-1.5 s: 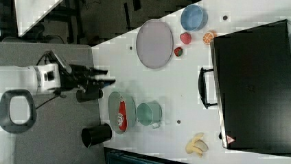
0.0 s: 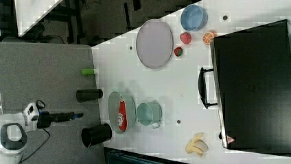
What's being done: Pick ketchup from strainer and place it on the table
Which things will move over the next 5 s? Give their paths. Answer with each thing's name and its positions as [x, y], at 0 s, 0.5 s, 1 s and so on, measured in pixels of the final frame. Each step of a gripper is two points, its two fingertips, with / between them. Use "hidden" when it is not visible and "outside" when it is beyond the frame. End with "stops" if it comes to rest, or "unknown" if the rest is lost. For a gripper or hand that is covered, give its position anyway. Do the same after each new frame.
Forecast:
red ketchup bottle: [122, 115] [122, 115] [122, 115] [122, 115] [121, 116] [118, 117] [94, 118] [88, 105] [93, 94] [121, 88] [147, 83]
black robot gripper: [80, 115]/[83, 115] [93, 116]/[97, 116] [107, 117]/[112, 117] [121, 118]/[126, 118] [120, 119]/[125, 119] [118, 120]/[122, 121] [92, 120]/[96, 122] [86, 107]/[91, 109] [91, 96]/[97, 99] [118, 90]/[124, 94] [144, 85]/[151, 90]

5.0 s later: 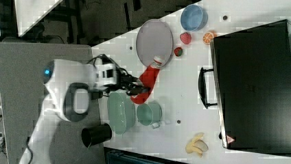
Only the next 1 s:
red ketchup bottle: [146, 83] [163, 87] [178, 91]
black robot gripper: [143, 84]/[150, 89] [158, 90]/[164, 94] [172, 95]/[177, 99]

